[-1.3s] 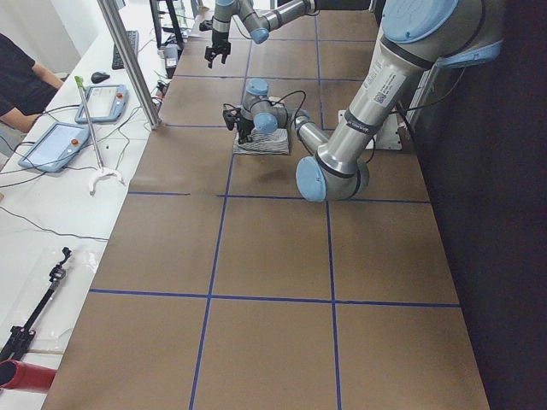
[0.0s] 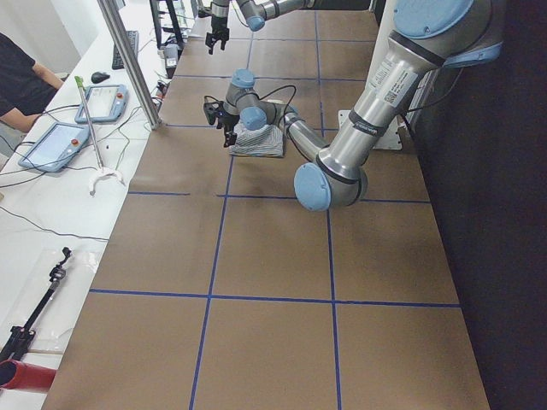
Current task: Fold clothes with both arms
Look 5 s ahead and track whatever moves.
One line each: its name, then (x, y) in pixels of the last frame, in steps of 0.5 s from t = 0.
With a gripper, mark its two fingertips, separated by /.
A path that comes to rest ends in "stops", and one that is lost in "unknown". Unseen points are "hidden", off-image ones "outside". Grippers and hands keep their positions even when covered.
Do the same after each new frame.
robot's left gripper: (226, 147)/(220, 131) (217, 155)/(218, 136) (205, 193)/(217, 174) (223, 236)/(239, 214) (231, 269)/(246, 244) (239, 292)/(254, 265) (241, 295)/(255, 267) (241, 293)/(255, 265) (244, 295)/(253, 265) stops
robot's right gripper: (212, 56)/(223, 52) (225, 26)/(232, 22) (252, 8)/(253, 2) outside outside (268, 3)/outside (267, 3)/outside (268, 5)/outside stops

